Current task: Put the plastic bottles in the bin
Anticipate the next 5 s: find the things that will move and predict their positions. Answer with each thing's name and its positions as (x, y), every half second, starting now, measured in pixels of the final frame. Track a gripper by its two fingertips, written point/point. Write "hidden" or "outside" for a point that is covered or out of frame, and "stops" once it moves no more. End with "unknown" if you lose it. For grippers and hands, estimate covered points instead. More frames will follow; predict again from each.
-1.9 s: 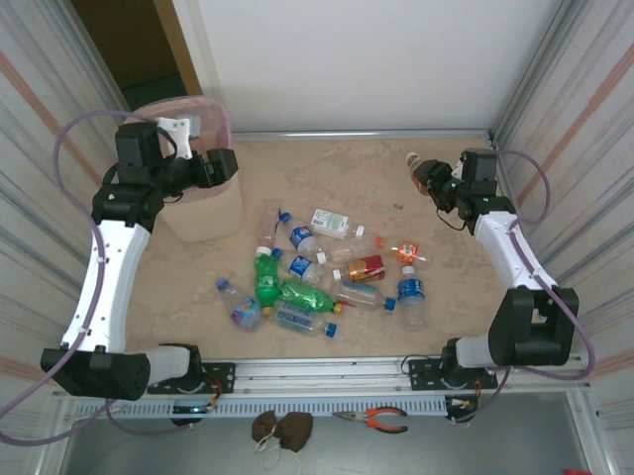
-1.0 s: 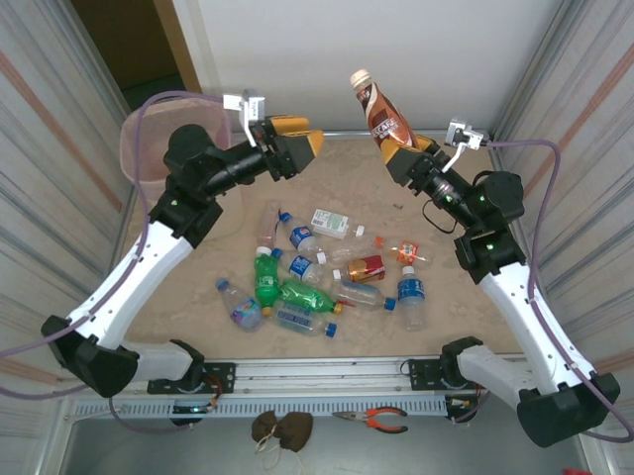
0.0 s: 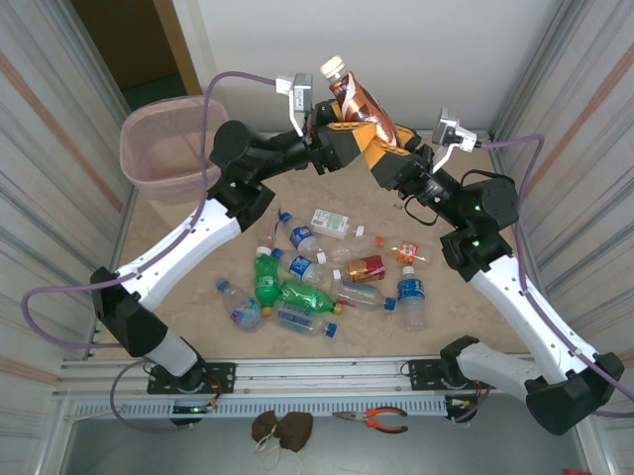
brown coffee bottle: (363, 109) (363, 109) (320, 100) (278, 115) (236, 130) (202, 142) hidden hidden hidden hidden hidden
robot's left gripper: (373, 111)/(374, 129) (373, 112)/(374, 127) (325, 98)/(334, 112) (213, 93)/(232, 99) (182, 127)/(200, 126) (205, 156)/(219, 154) (215, 188)/(229, 185) (209, 195)/(231, 192) (193, 167)/(219, 164) (182, 140)/(209, 140) (233, 139)/(261, 147)
robot's right gripper: (370, 140)/(375, 127) (370, 141)/(377, 126) (381, 155)/(394, 134) (371, 158)/(390, 140) (371, 157)/(391, 140) (373, 159)/(395, 143) (372, 160)/(394, 145) (370, 160)/(393, 145) (371, 159)/(394, 144) (368, 164)/(395, 152) (370, 167)/(397, 157)

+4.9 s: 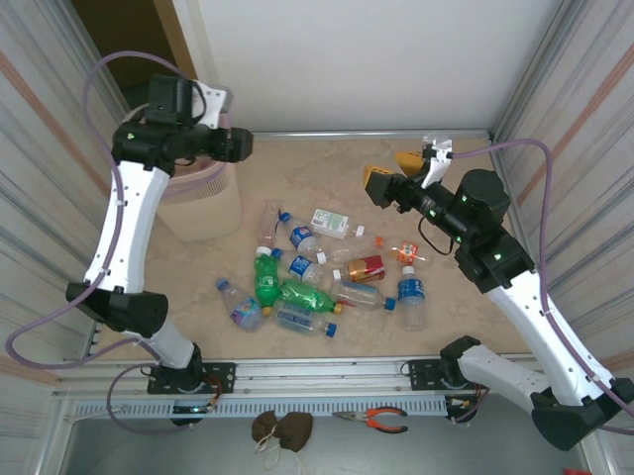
clear bottle with purple label: (268, 226) (268, 226) (268, 226) (268, 226) (268, 226) (268, 225) (267, 199) (266, 159) (220, 129) (186, 134) hidden
robot's left gripper: (220, 137)/(248, 142) (270, 162)/(296, 173) (269, 208)/(292, 213) (259, 221)/(280, 225) (261, 227)/(278, 231) (263, 227)/(275, 229) (260, 201)/(272, 203) (260, 157)/(272, 159) (212, 121)/(226, 120) (161, 130)/(175, 127) (186, 176)/(197, 174)

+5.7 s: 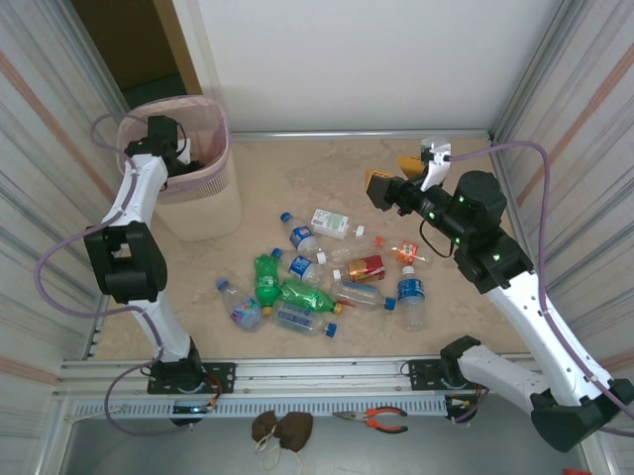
blue-label water bottle with white cap: (411, 299) (411, 299) (411, 299) (411, 299) (411, 299) (411, 299) (411, 299) (412, 294) (410, 267) (390, 231) (382, 208)
robot's left gripper: (194, 187)/(206, 185) (187, 182)/(209, 178) (170, 150)/(195, 145) (177, 144)/(200, 141) (220, 178)/(239, 177) (231, 188)/(249, 187) (231, 187)/(249, 186) (231, 186)/(249, 186) (250, 183)/(267, 186) (315, 194)/(330, 209) (365, 209)/(378, 232)
robot's right gripper: (371, 171)/(399, 160) (371, 171)/(399, 160) (373, 171)/(402, 162) (381, 197)/(413, 195) (402, 261)/(429, 264) (402, 264)/(418, 266) (401, 270)/(415, 271) (405, 268)/(415, 269) (406, 230)/(416, 231) (392, 186)/(401, 186) (394, 166)/(402, 165)

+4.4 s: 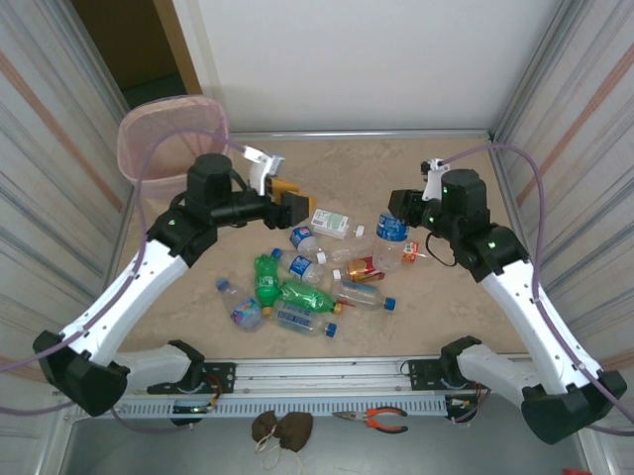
blue-label water bottle with white cap: (391, 237) (382, 209) (381, 206) (381, 204) (380, 203) (338, 174) (242, 131) (181, 112) hidden hidden hidden
robot's left gripper: (300, 190)/(315, 202) (357, 205)/(370, 227) (375, 210)/(392, 231) (376, 215)/(391, 234) (377, 216)/(389, 232) (344, 192)/(358, 205) (233, 147)/(252, 152) (169, 139)/(191, 137) (157, 162)/(178, 160) (158, 191)/(179, 188) (160, 200)/(190, 196)
robot's right gripper: (393, 195)/(402, 195) (394, 168)/(402, 167) (396, 162)/(404, 161) (398, 160)/(407, 160) (396, 159)/(411, 160) (408, 155)/(433, 157) (406, 157)/(432, 159) (405, 155)/(431, 158) (411, 153)/(438, 156) (419, 156)/(446, 161) (427, 158)/(452, 164)

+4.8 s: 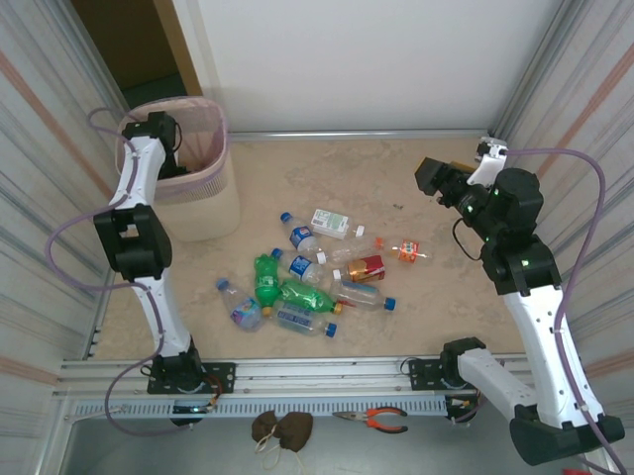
orange-label bottle with orange cap: (405, 250) (405, 250) (405, 250) (405, 250) (405, 250) (405, 250) (406, 249) (412, 246) (429, 244) (422, 252) (424, 252)
robot's left gripper: (161, 199)/(187, 197) (156, 189)/(188, 184) (150, 164)/(182, 155) (169, 152)/(197, 144) (197, 171)/(217, 164) (203, 175)/(222, 168) stops
robot's right gripper: (424, 159)/(450, 164) (427, 158)/(452, 164) (423, 163)/(448, 169) (412, 189)/(437, 199) (404, 223)/(432, 229) (397, 254)/(418, 238) (395, 260)/(410, 239) (398, 251)/(412, 237) (416, 245)/(438, 245) (412, 231)/(439, 233) (418, 228)/(435, 231)

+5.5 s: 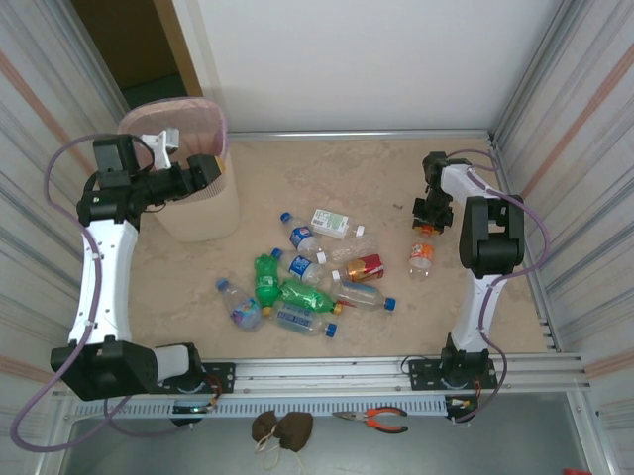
orange-label bottle with orange cap: (422, 252) (424, 237) (398, 213) (379, 193) (372, 187) (370, 188) (368, 188) (336, 166) (253, 124) (187, 120) (179, 144)
robot's left gripper: (207, 176)/(223, 167) (220, 175)/(236, 170) (285, 176)/(300, 183) (342, 183)/(354, 203) (368, 190)/(376, 212) (371, 197)/(378, 216) (372, 201)/(377, 217) (353, 189)/(362, 205) (243, 133)/(263, 139) (186, 142)/(206, 138) (178, 171)/(197, 165)
robot's right gripper: (420, 230)/(429, 232) (423, 210)/(432, 213) (401, 172)/(410, 174) (387, 149)/(394, 148) (382, 144)/(388, 144) (382, 144)/(388, 144) (381, 144)/(388, 143) (394, 146)/(415, 141) (397, 148)/(420, 143) stops

